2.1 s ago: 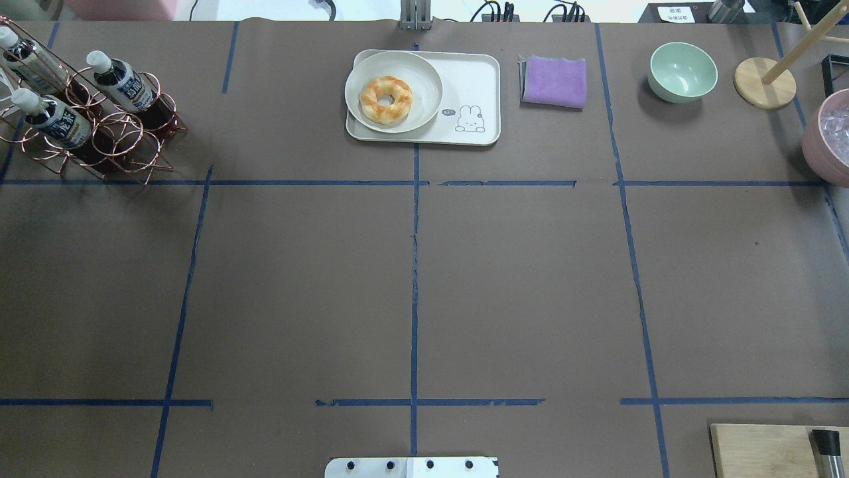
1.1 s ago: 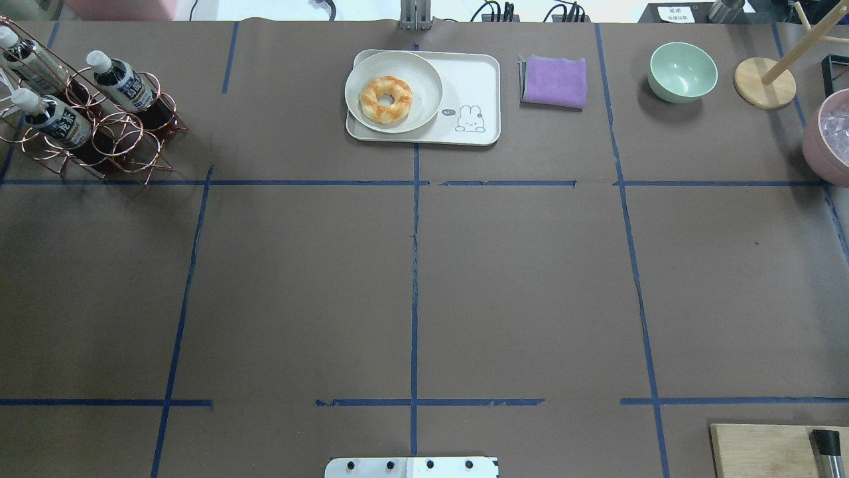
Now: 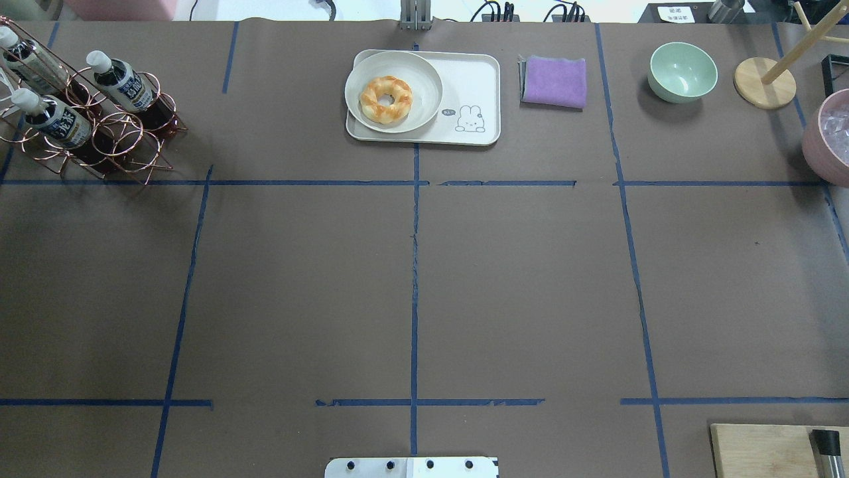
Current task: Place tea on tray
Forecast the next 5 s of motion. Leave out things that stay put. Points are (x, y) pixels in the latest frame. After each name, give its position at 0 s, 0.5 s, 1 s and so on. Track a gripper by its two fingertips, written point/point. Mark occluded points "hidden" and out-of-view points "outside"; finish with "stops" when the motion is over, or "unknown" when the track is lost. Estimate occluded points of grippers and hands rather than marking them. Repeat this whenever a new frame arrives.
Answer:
robot's left gripper: outside outside outside outside outside outside/(22, 94) outside/(44, 101) (9, 96)/(59, 99) (15, 97)/(57, 99) (32, 95)/(52, 96) (38, 97)/(57, 98)

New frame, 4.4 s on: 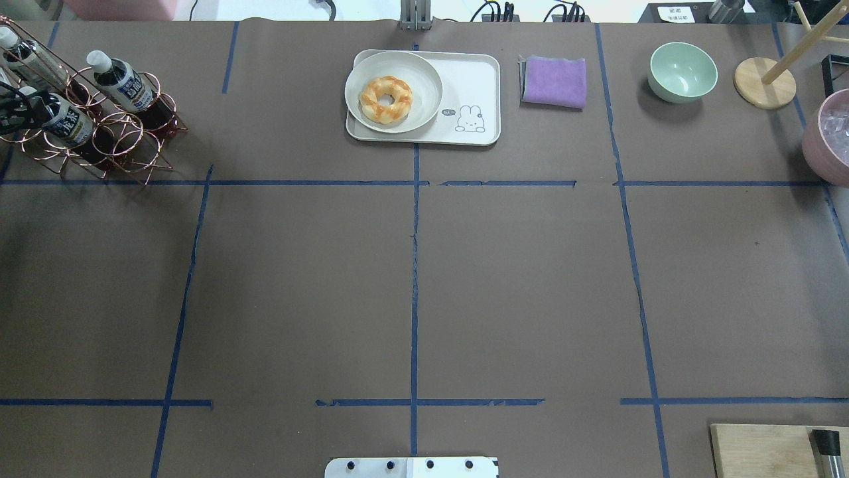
dark tea bottle with white cap: (70, 129) (62, 122) (54, 115) (47, 110) (41, 106) (32, 103) (21, 102) (44, 115) (141, 132) (285, 191) (378, 203)
dark tea bottle with white cap: (45, 73) hidden hidden hidden hidden (42, 102) stops
robot's left gripper: (30, 95)/(51, 97) (40, 98)/(58, 99) (22, 85)/(40, 86) outside outside outside outside outside (96, 71)/(121, 73) (263, 140)/(287, 142) (356, 158)/(378, 159)

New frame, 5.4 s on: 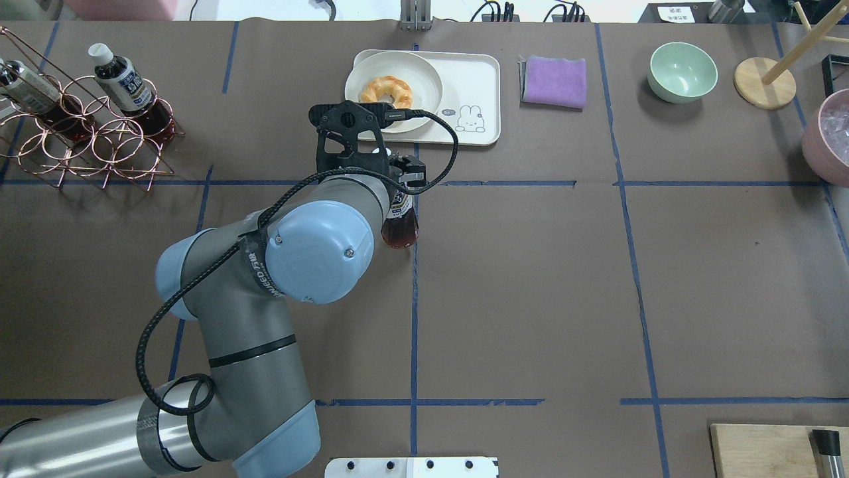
dark tea bottle with white cap: (398, 203) (407, 211) (412, 220) (411, 228) stops
robot's left gripper: (375, 159)/(396, 159) (384, 166)/(405, 167) (389, 175)/(410, 176) (391, 180)/(413, 180) (377, 181)/(426, 182) (371, 177)/(431, 177) (325, 175)/(387, 178) (221, 182)/(285, 190) (110, 174)/(176, 188) outside/(51, 188) outside
robot's right gripper: outside outside outside outside outside outside outside outside (781, 66)/(838, 71) (651, 55)/(711, 71) (533, 96)/(598, 111)

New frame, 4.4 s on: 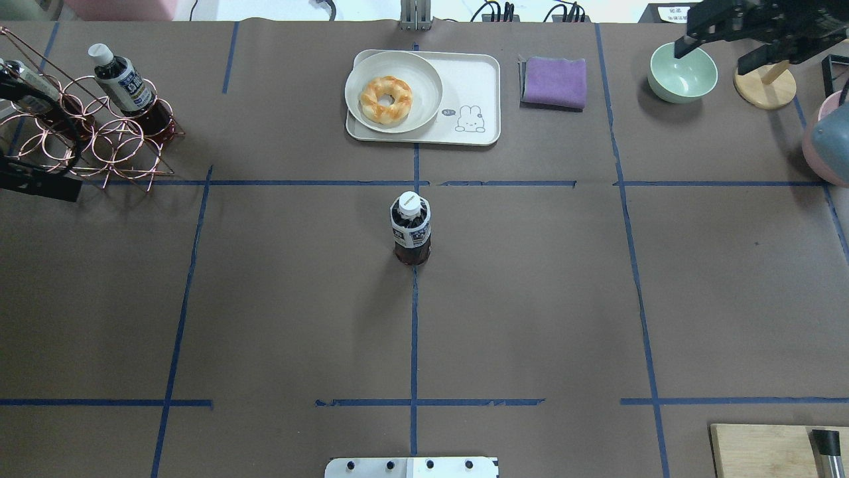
dark tea bottle with white cap: (411, 228) (411, 228) (411, 228) (411, 228) (411, 228) (411, 228) (413, 227) (416, 226) (419, 224) (435, 189) (457, 106)
robot's left gripper: (5, 170)/(74, 189) outside outside outside outside outside outside outside outside outside outside
robot's right gripper: (677, 53)/(736, 68) (555, 84)/(618, 101) (449, 152)/(516, 162) (377, 201)/(442, 206) (380, 204)/(442, 204) (371, 197)/(430, 195) (377, 200)/(432, 197) (387, 203)/(431, 200) (403, 204)/(428, 203) (423, 167)/(445, 167) (456, 71)/(478, 71)

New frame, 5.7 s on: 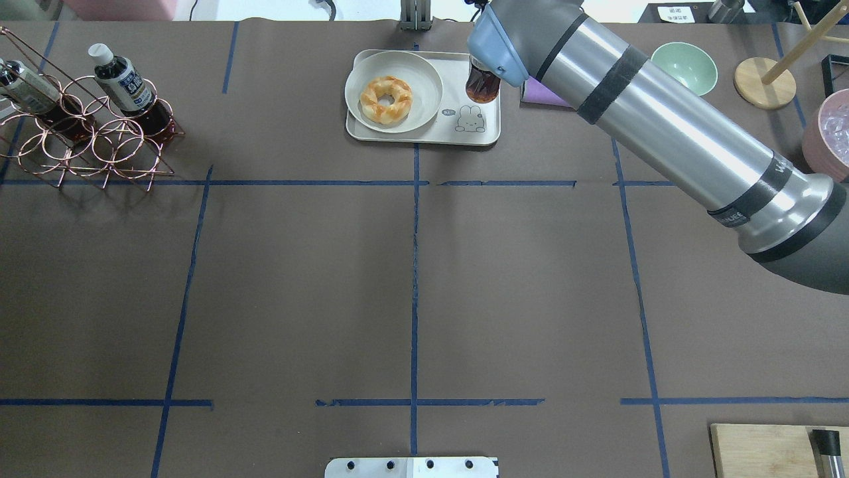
dark tea bottle with white cap: (487, 57) (482, 59) (477, 61) (476, 63) stops
robot's right gripper: (485, 16)/(505, 16) (485, 17)/(504, 16) (476, 21)/(495, 20) (479, 27)/(498, 27) (479, 29)/(498, 28) (477, 29)/(499, 28) (465, 20)/(511, 18) (480, 8)/(538, 8) (578, 60)/(639, 55) (665, 95)/(722, 87) (785, 123)/(837, 110)

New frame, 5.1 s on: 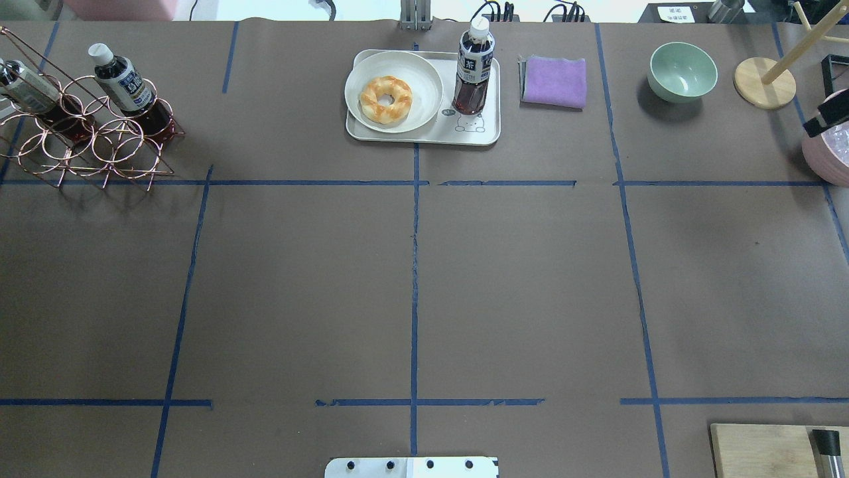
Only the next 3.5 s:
robot's right gripper: (811, 132)/outside outside outside outside outside outside stops

